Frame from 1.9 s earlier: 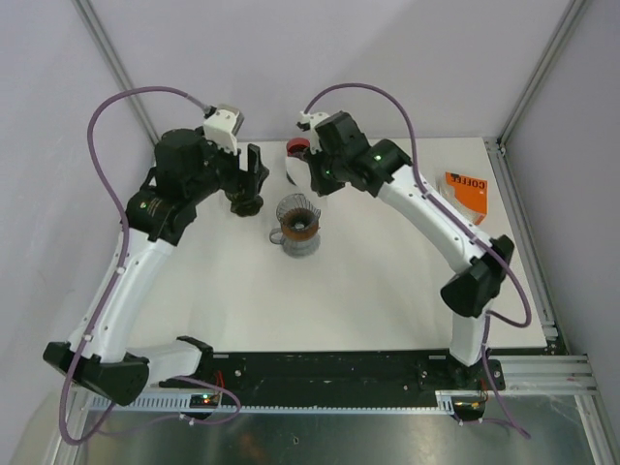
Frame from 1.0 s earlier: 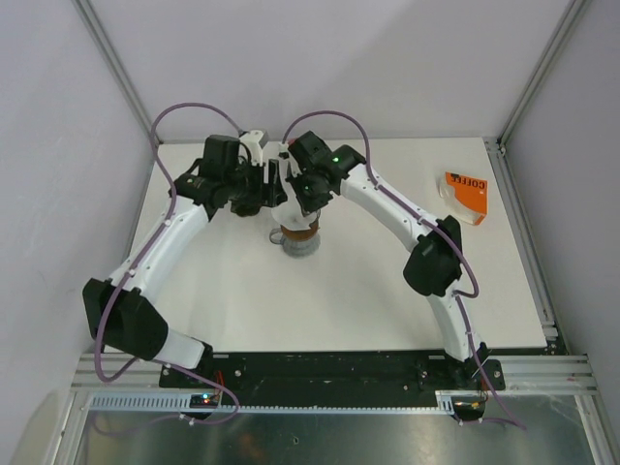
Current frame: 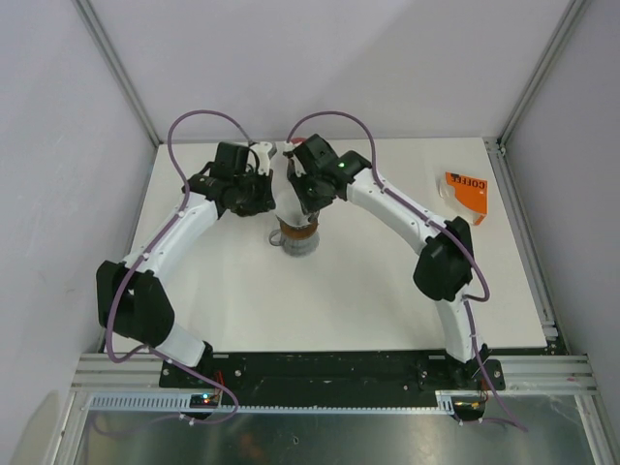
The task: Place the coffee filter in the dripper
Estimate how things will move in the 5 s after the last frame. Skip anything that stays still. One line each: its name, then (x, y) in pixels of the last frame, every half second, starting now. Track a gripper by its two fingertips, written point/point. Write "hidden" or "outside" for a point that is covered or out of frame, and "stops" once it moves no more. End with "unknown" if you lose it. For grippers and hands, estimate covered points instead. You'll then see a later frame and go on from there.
robot's left gripper: (274, 206)/(274, 206) (274, 206)/(274, 206) (274, 206)/(274, 206) (275, 208)/(275, 208) (272, 204)/(280, 207) (267, 196)/(284, 201) (243, 185)/(268, 191) (222, 189)/(246, 192) stops
robot's right gripper: (305, 212)/(310, 209) (307, 202)/(315, 198) (314, 208)/(314, 208) (313, 206)/(317, 204) (310, 207)/(317, 203) (306, 197)/(320, 189) (300, 191)/(300, 191) (300, 213)/(300, 213) (301, 223)/(301, 223) (301, 222)/(301, 222) (298, 215)/(299, 215)

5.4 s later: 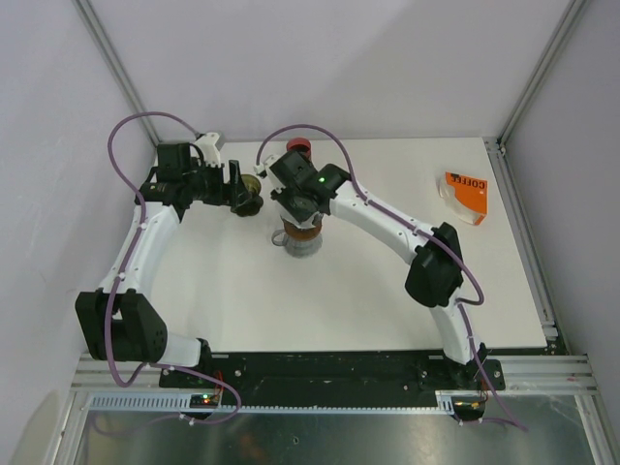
robot's left gripper: (227, 192)/(250, 195) (252, 197)/(271, 203) (268, 206)/(286, 213) (267, 207)/(285, 214) (267, 208)/(285, 215) (266, 199)/(287, 208) (265, 191)/(286, 200) (255, 160)/(279, 167) (266, 134)/(288, 137) (277, 142)/(295, 142) (283, 145)/(300, 146)
robot's right gripper: (298, 216)/(302, 211) (298, 199)/(308, 190) (316, 208)/(328, 200) (318, 209)/(330, 201) (317, 209)/(329, 201) (316, 206)/(328, 198) (315, 197)/(328, 189) (330, 178)/(344, 171) (357, 183)/(372, 178) (363, 192)/(378, 187) (361, 198)/(376, 193)

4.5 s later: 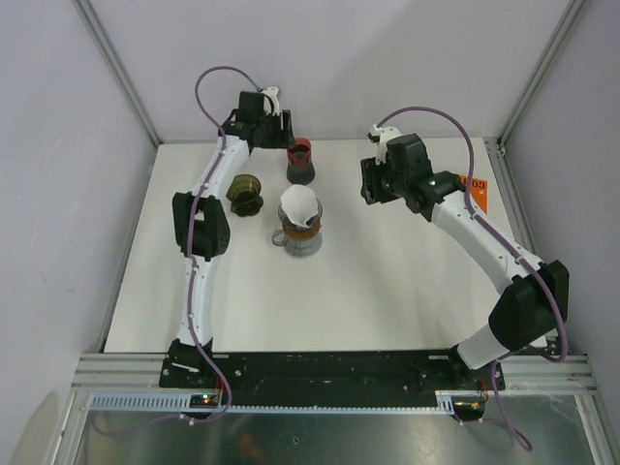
red-rimmed glass carafe: (300, 162) (300, 162) (298, 165) (298, 156) (296, 121) (325, 127) (336, 138) (339, 148) (338, 149) stops
robot's left gripper: (277, 143)/(295, 143) (284, 145)/(301, 146) (289, 151)/(293, 152) (289, 148)/(289, 148) (279, 99)/(279, 99) (315, 113)/(315, 113) (327, 118)/(327, 118) (332, 132)/(332, 132) stops
robot's right gripper: (363, 192)/(378, 188) (361, 197)/(376, 193) (360, 195)/(375, 191) (362, 196)/(376, 191) (371, 186)/(386, 181) (332, 113)/(353, 109) (330, 125)/(346, 122) (338, 133)/(350, 131) (360, 131)/(378, 129) (352, 135)/(372, 133) (349, 136)/(352, 136)

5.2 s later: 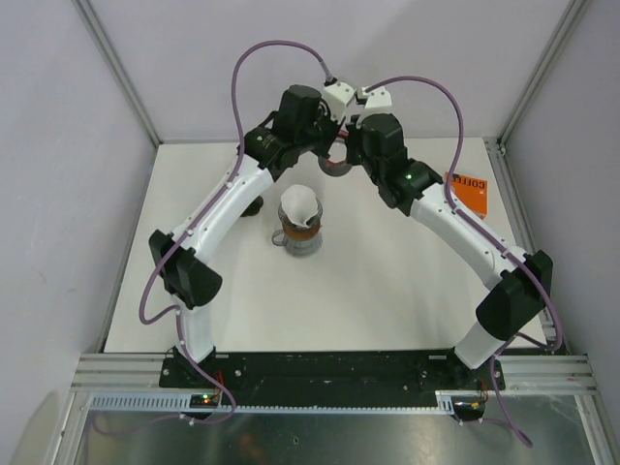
red-rimmed glass carafe: (336, 154) (369, 176) (391, 201) (367, 243) (354, 268) (346, 268) stops
olive green dripper: (244, 195) (244, 195) (244, 195) (244, 195) (244, 195) (244, 195) (244, 195) (244, 194) (243, 186) (237, 168) (277, 133)
robot's left gripper: (333, 136)/(333, 136) (334, 132)/(356, 148) (309, 127)/(338, 149) (223, 149)/(256, 162) (197, 186)/(228, 192) (200, 206)/(228, 209) (217, 207)/(236, 212) (226, 208)/(237, 211) (232, 205)/(233, 205) (227, 184)/(228, 184) (257, 144)/(259, 145)
robot's right gripper: (351, 138)/(352, 138) (394, 170)/(394, 170) (413, 182)/(414, 182) (380, 227)/(380, 226) (361, 251)/(361, 250) (354, 249)/(355, 249) (347, 251)/(360, 244) (356, 237)/(371, 230) (360, 234)/(376, 227) (371, 227)/(388, 221) (415, 218)/(433, 218)

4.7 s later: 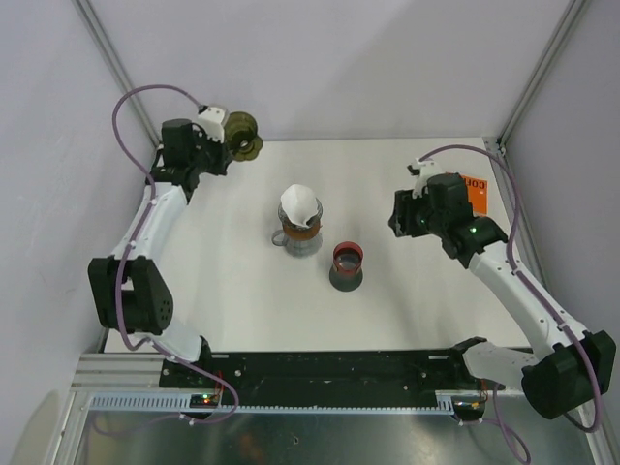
olive green dripper: (240, 137) (309, 130) (342, 220) (347, 242) stops
robot's left gripper: (230, 157)/(232, 157) (291, 148)/(292, 149) (317, 224)/(317, 226) (324, 243)/(324, 245) (325, 245)/(325, 246) (326, 243)/(326, 245) (325, 234)/(325, 252) (319, 214)/(323, 247) (273, 183)/(291, 215) (261, 191)/(281, 220) (262, 191)/(282, 221)
robot's right gripper: (390, 222)/(408, 218) (422, 220)/(441, 221) (421, 222)/(439, 222) (420, 224)/(438, 225) (420, 225)/(438, 225) (419, 225)/(438, 226) (419, 225)/(437, 226) (422, 221)/(441, 223) (436, 197)/(452, 199) (434, 204)/(439, 198) (443, 206)/(446, 200)

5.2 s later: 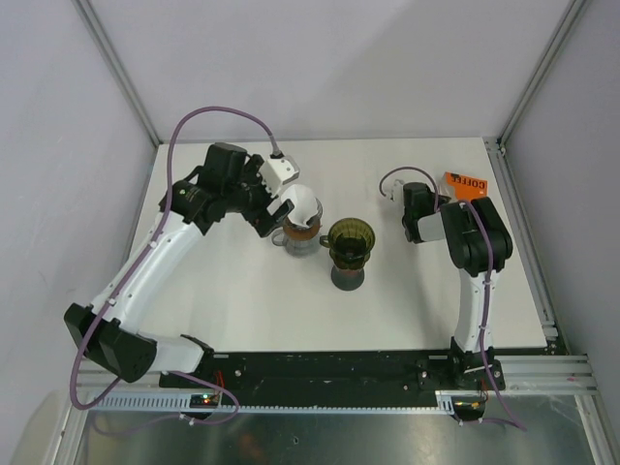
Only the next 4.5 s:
white paper coffee filter: (460, 201) (460, 201) (459, 200) (450, 195) (442, 190) (425, 194) (378, 208) (356, 228) (350, 233) (353, 237)
robot's left gripper: (263, 193)/(283, 222) (264, 193)/(283, 222) (263, 193)/(283, 222) (264, 193)/(283, 222) (264, 194)/(284, 222) (262, 177)/(285, 205) (265, 170)/(290, 197) (267, 172)/(291, 198) (269, 174)/(293, 201) (300, 193)/(318, 221)
robot's right gripper: (446, 203)/(449, 198) (448, 197)/(450, 191) (454, 198)/(454, 196) (447, 200)/(447, 200) (441, 195)/(441, 195) (441, 162)/(441, 162) (382, 191)/(382, 191) (361, 219)/(361, 219) (351, 226)/(351, 226) (348, 226)/(348, 226)

